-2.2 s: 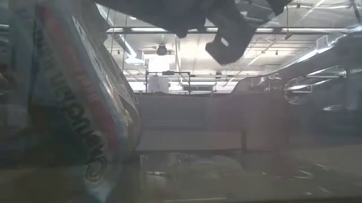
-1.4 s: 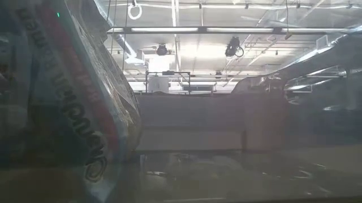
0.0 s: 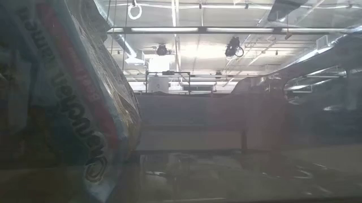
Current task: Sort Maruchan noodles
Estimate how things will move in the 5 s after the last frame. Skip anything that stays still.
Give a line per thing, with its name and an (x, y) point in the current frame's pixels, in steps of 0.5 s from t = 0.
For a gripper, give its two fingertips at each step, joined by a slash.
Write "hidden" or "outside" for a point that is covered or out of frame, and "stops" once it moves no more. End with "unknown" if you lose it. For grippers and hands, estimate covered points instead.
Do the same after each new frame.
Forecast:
blue Maruchan beef ramen packet: (76, 93) (76, 93) (76, 93) (76, 93) (83, 93) (88, 93) (89, 92) stops
blue and white ramen packet with barcode: hidden hidden hidden (232, 17) (269, 56) (293, 81) (296, 87) (299, 92) stops
clear plastic bin: (184, 118) (184, 118) (184, 118) (184, 118) (189, 118) (193, 118) (195, 118) stops
robot's left gripper: outside outside outside outside outside (303, 7)/(307, 2) outside outside outside outside outside
robot's right gripper: (279, 19)/(271, 22) (266, 2)/(260, 9) outside outside outside outside outside outside outside outside outside

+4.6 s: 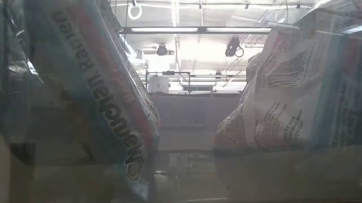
blue Maruchan beef ramen packet: (90, 90) (90, 90) (87, 91) (83, 91) (80, 91) (80, 91) (80, 91) (80, 91) (80, 91) (80, 91) (84, 91)
robot's right gripper: outside outside outside (130, 19)/(130, 20) outside outside outside outside outside outside outside

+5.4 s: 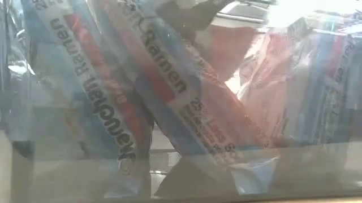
blue and white ramen packet with barcode: (300, 93) (307, 93) (307, 93) (314, 94) (322, 94) (325, 95) (321, 95) stops
blue less-sodium ramen packet: (206, 25) (246, 65) (240, 68) (246, 73) (251, 79) (258, 84) (264, 87) stops
robot's left gripper: outside outside outside outside outside outside outside (98, 38)/(99, 37) (93, 1)/outside (72, 10)/(71, 8) (78, 41)/(76, 40)
robot's right gripper: outside outside/(238, 3) (286, 16)/(297, 35) (290, 37)/(310, 56) (288, 17)/(290, 19) outside/(281, 2) outside (226, 29)/(226, 31) (267, 21)/(265, 23) (279, 31)/(278, 33) (278, 52)/(277, 54)

